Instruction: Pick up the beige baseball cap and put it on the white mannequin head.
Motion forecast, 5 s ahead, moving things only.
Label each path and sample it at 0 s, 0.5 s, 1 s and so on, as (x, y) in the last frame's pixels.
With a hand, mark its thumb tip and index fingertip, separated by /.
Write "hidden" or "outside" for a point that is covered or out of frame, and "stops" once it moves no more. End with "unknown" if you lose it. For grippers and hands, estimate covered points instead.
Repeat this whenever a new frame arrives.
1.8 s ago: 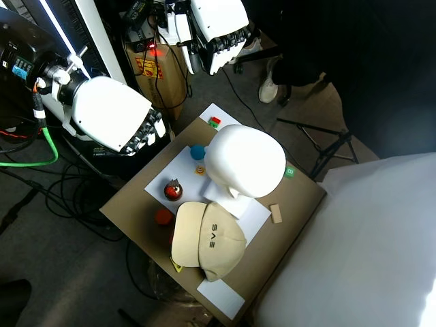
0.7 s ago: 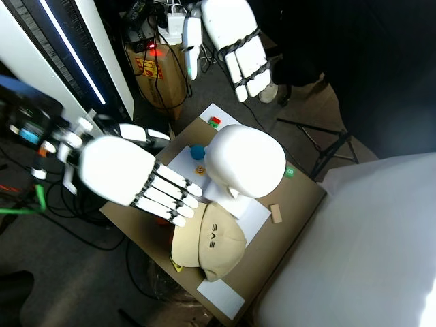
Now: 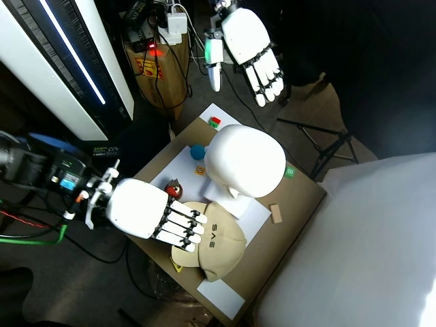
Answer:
beige baseball cap: (208, 239) (208, 239) (208, 239) (209, 239) (211, 241) (211, 242) (212, 243) (215, 246) (221, 250) (226, 253) (240, 244)
left robot hand: (170, 204)/(206, 219) (181, 218)/(211, 228) (188, 220)/(215, 232) (197, 219)/(225, 223) (198, 221)/(224, 225) (199, 223)/(219, 224) (200, 225)/(214, 222) (207, 228)/(220, 224) (218, 230)/(232, 227) (229, 233)/(245, 231) (252, 211)/(270, 204)
right robot hand: (217, 91)/(262, 106) (217, 96)/(260, 114) (224, 102)/(266, 115) (225, 107)/(268, 119) (228, 110)/(271, 122) (226, 112)/(270, 124) (225, 113)/(269, 126) (227, 113)/(270, 126) (229, 112)/(273, 125) (232, 111)/(276, 125) (233, 112)/(277, 126)

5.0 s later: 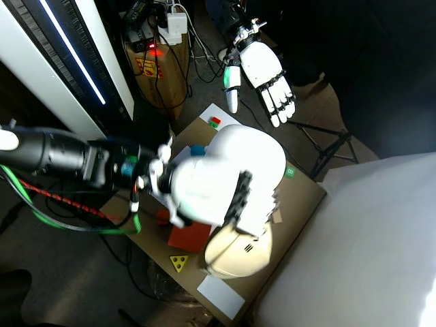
beige baseball cap: (240, 244) (266, 223) (279, 192) (272, 162) (257, 156) (245, 155) (237, 153) (236, 152) (235, 152) (231, 153) (230, 153)
left robot hand: (252, 211)/(270, 204) (279, 176)/(298, 167) (279, 142)/(296, 135) (263, 114)/(278, 108) (241, 111)/(255, 105) (221, 114)/(234, 108) (210, 115)/(221, 108) (208, 116)/(220, 110) (203, 116)/(218, 112) (190, 116)/(207, 113) (161, 104)/(205, 127)
right robot hand: (233, 112)/(277, 126) (233, 112)/(277, 126) (233, 112)/(277, 125) (233, 110)/(277, 123) (235, 109)/(278, 122) (236, 109)/(279, 121) (237, 108)/(279, 120) (237, 107)/(278, 120) (237, 106)/(278, 119) (237, 105)/(277, 118) (240, 105)/(281, 116)

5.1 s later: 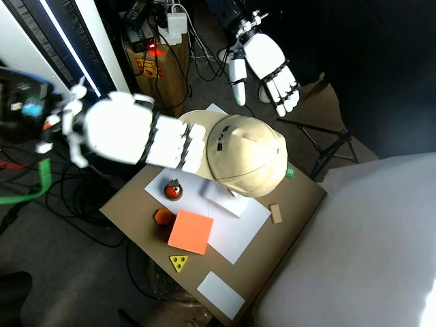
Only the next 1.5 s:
left robot hand: (154, 101)/(204, 131) (168, 109)/(213, 149) (167, 117)/(198, 143) (166, 125)/(182, 137)
right robot hand: (241, 105)/(282, 115) (258, 96)/(299, 105) (235, 89)/(267, 93) (213, 81)/(235, 81)

